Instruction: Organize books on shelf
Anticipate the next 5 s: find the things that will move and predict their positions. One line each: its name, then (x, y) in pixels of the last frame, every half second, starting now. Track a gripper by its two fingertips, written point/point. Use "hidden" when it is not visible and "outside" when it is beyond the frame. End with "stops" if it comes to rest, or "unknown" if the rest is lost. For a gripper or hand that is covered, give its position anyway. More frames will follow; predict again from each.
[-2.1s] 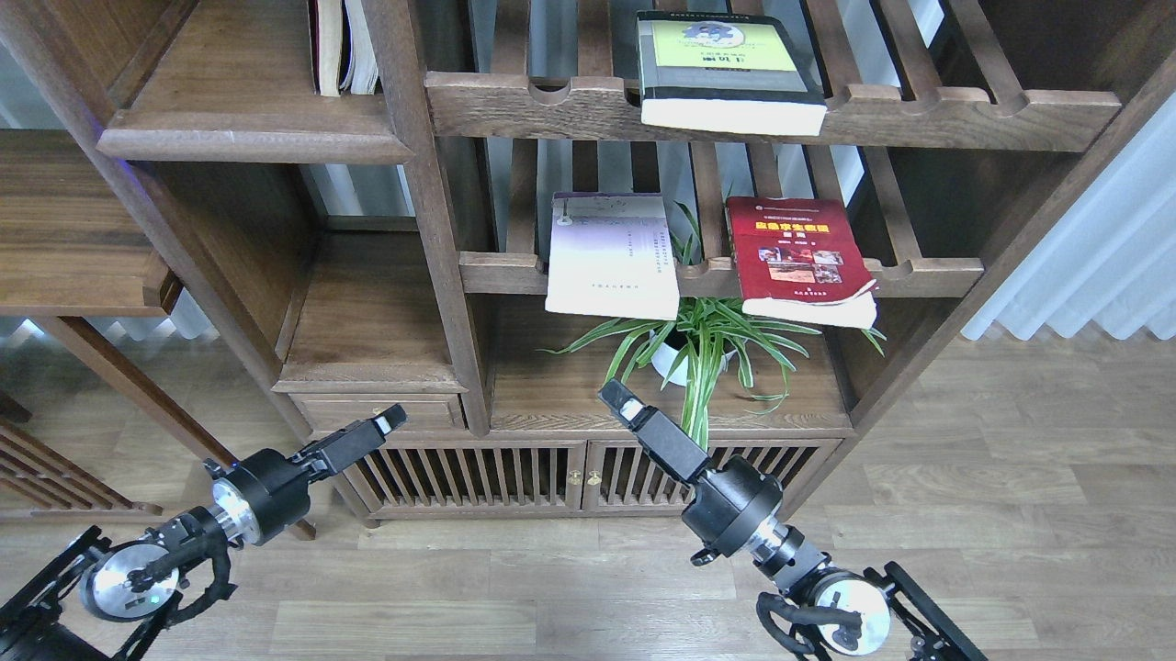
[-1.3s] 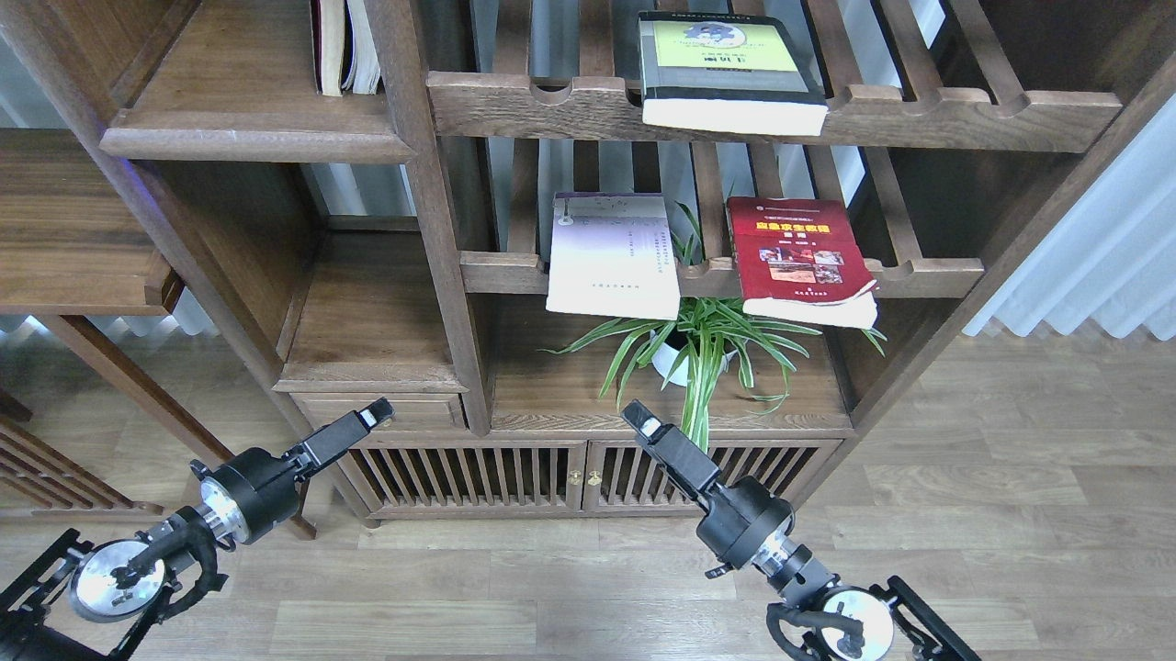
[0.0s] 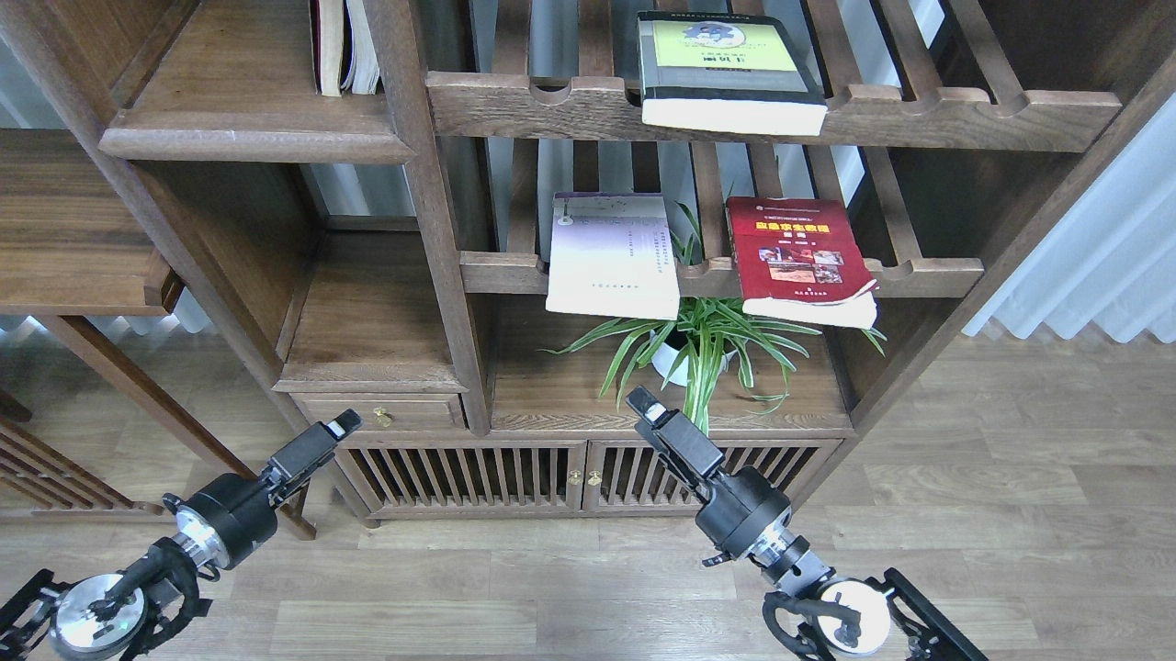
red book: (801, 261) (801, 261) (801, 261) (801, 261) (801, 261) (809, 252) (831, 283) (829, 370) (693, 466) (597, 533) (596, 536)
robot's left gripper: (331, 402)/(381, 462) (313, 409)/(365, 466) (297, 409)/(352, 465) (296, 410)/(350, 465) (293, 414)/(348, 469) (290, 419)/(344, 473) (286, 420)/(341, 474) (287, 464)/(338, 518) (308, 464)/(361, 515) (391, 485)/(444, 534) (469, 494)/(525, 541)
robot's right gripper: (661, 381)/(602, 437) (704, 339)/(636, 381) (764, 321)/(694, 347) (816, 302)/(745, 311) (824, 297)/(781, 299) (807, 300)/(804, 300) (841, 315)/(837, 315) (832, 418)/(828, 418) (697, 502)/(692, 504) (629, 561)/(623, 564) (628, 566)/(623, 569)

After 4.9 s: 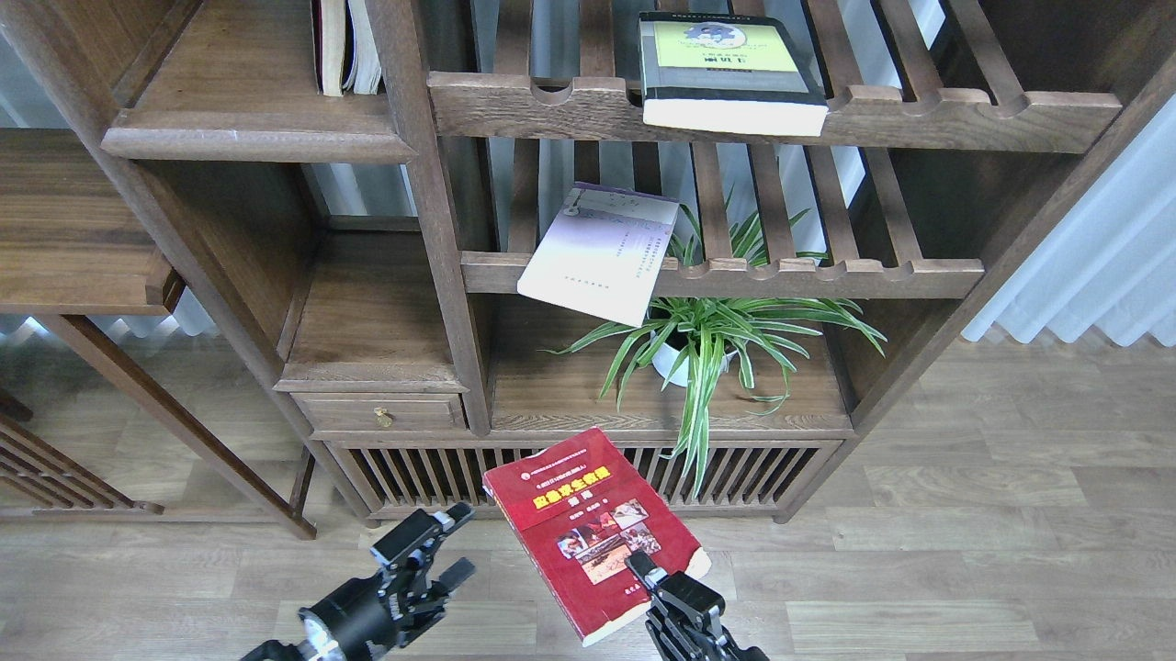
red book: (595, 534) (597, 542) (595, 543) (595, 545) (594, 545) (493, 477) (296, 268) (172, 73) (196, 9) (259, 0) (276, 3)
robot's left gripper: (465, 507)/(519, 556) (498, 482)/(555, 525) (509, 496)/(558, 538) (537, 492)/(563, 516) (554, 514)/(557, 517) (458, 447)/(461, 449) (257, 243)/(261, 247) outside outside outside outside
robot's right gripper: (628, 564)/(622, 568) (627, 570)/(621, 574) (627, 571)/(620, 575) (628, 575)/(621, 580) (629, 576)/(620, 582) (649, 583)/(587, 637) (652, 600)/(591, 654) (649, 593)/(588, 647) (648, 594)/(587, 648) (649, 552)/(587, 603) (656, 441)/(591, 487)

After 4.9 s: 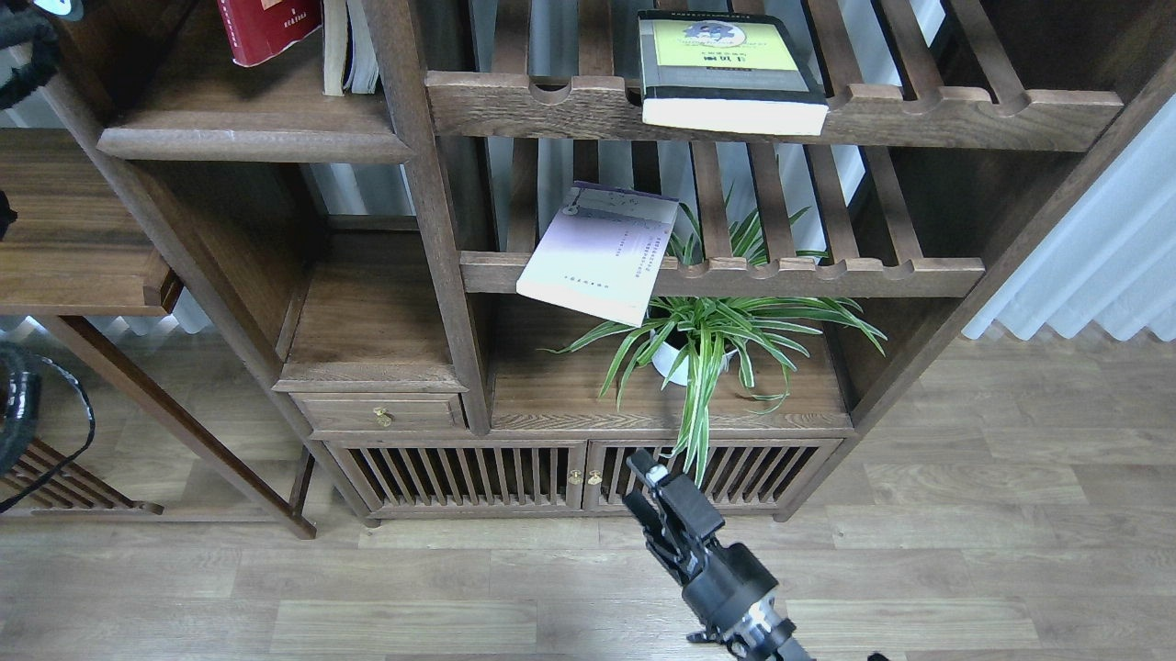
red book: (270, 4) (305, 2) (325, 26) (277, 39) (274, 7) (282, 9) (266, 7) (272, 37) stops
robot's left gripper: outside outside outside outside outside outside outside outside outside (244, 85)/(293, 186) (211, 221)/(280, 298)
robot's right gripper: (657, 451)/(592, 497) (649, 406)/(582, 451) (639, 392)/(572, 440) (637, 377)/(569, 425) (637, 376)/(568, 425) (635, 375)/(567, 424) (635, 374)/(566, 423) (637, 371)/(567, 420) (639, 370)/(570, 417) (652, 319)/(573, 370) (698, 218)/(612, 265)

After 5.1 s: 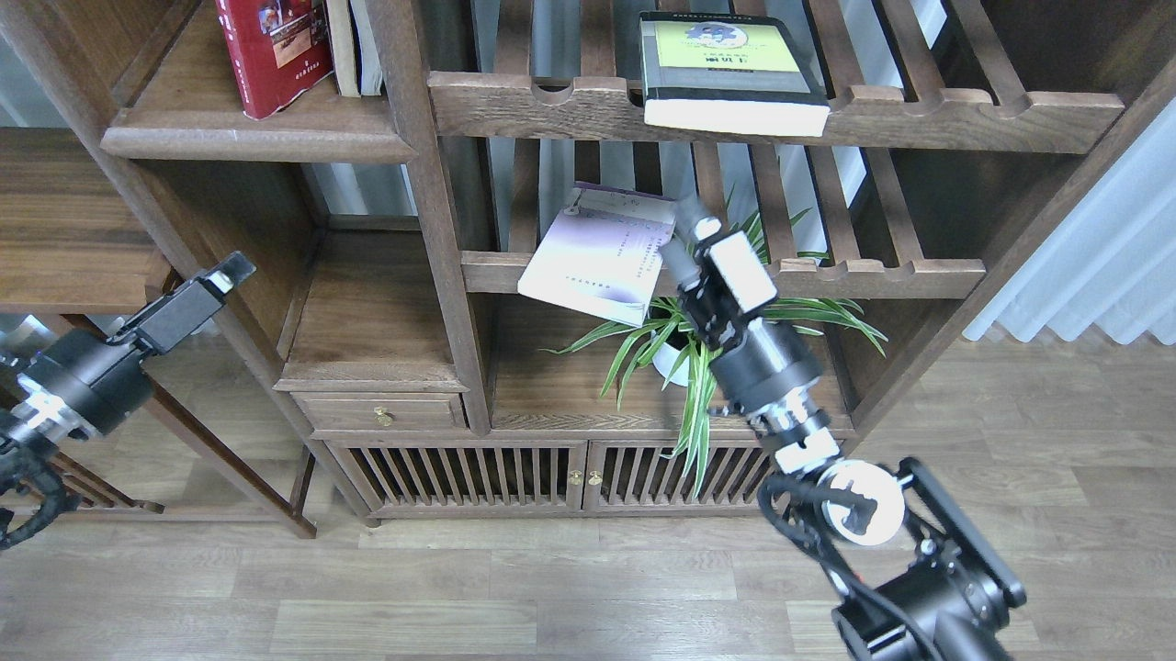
black and green book: (729, 75) (729, 75) (729, 75) (720, 52) (654, 85) (536, 316) (530, 332) (524, 345) (508, 359) (369, 249) (92, 48)
robot's left gripper: (201, 232)/(270, 307) (189, 247)/(259, 318) (184, 243)/(255, 314) (185, 244)/(256, 314) (207, 264)/(281, 326) (326, 277)/(399, 311) (382, 250)/(454, 291) (449, 298)/(511, 344) (485, 319)/(486, 319) (306, 172)/(308, 174) outside
robot's right gripper: (716, 189)/(628, 234) (727, 97)/(634, 144) (750, 81)/(680, 110) (744, 78)/(739, 79) (677, 149)/(671, 151) (585, 350)/(579, 354) (574, 378)/(569, 382) (560, 382)/(554, 386) (554, 388)/(538, 400) (585, 384)/(504, 452) (584, 388)/(504, 457)

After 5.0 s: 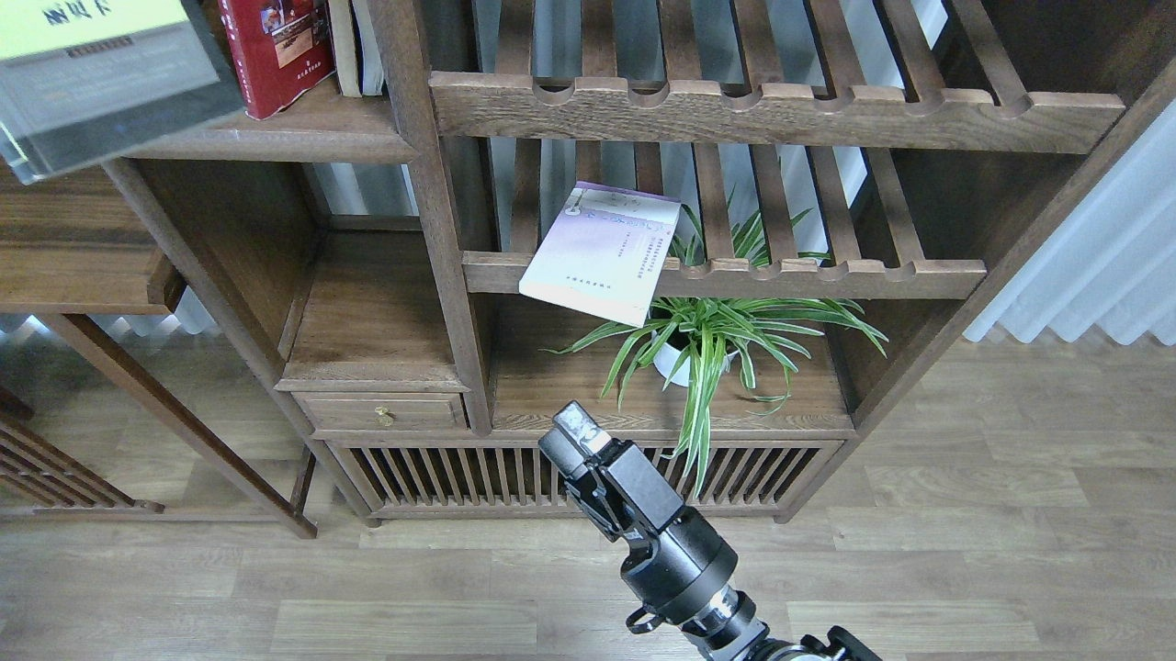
red book: (276, 37) (281, 37) (290, 39) (297, 40) stops
black and green book: (92, 48) (33, 4) hidden (209, 0) (199, 0) hidden (261, 0) (256, 9) (250, 33) stops
robot's left gripper: outside outside outside outside outside outside outside outside outside outside (123, 140)/(228, 210)
robot's right gripper: (584, 388)/(504, 457) (578, 382)/(498, 453) (577, 379)/(497, 450) (582, 358)/(501, 428) (702, 200)/(608, 241) (797, 234)/(712, 243) (825, 240)/(748, 235) (854, 235)/(777, 226) (773, 310)/(698, 316) (654, 382)/(577, 417) (580, 355)/(501, 411)

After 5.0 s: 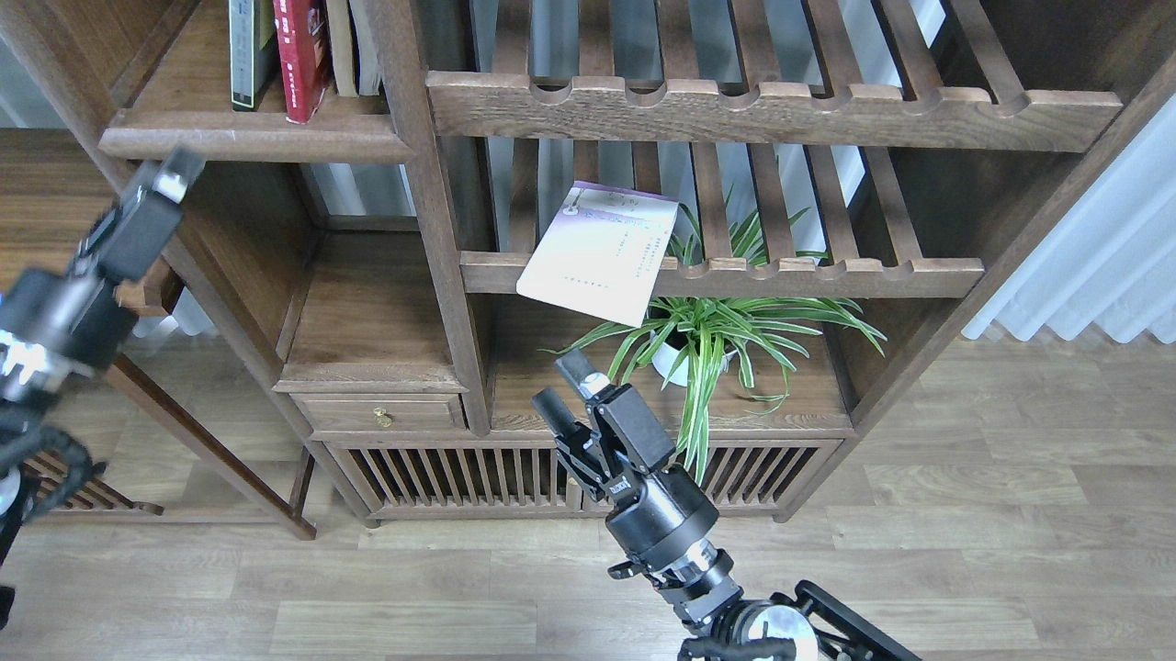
white and lavender book: (599, 253) (599, 253) (599, 253) (599, 253) (599, 253) (586, 249) (568, 250) (506, 341) (511, 455) (498, 509) (461, 521)
robot's left gripper: (124, 139)/(228, 209) (15, 352)/(118, 382) (9, 559)/(110, 570) (12, 563)/(113, 570) (15, 564)/(115, 571) (16, 565)/(116, 572) (21, 570)/(121, 575) (149, 552)/(233, 562) (170, 470)/(249, 492) (251, 433)/(324, 467) (356, 458)/(420, 500)
robot's right gripper: (580, 355)/(501, 410) (554, 428)/(495, 489) (566, 346)/(516, 406) (585, 289)/(532, 342) (603, 279)/(556, 317) (596, 279)/(576, 293) (561, 293)/(552, 299) (477, 400)/(475, 403) (517, 522)/(515, 526) (505, 571)/(503, 575) (467, 590)/(465, 595)

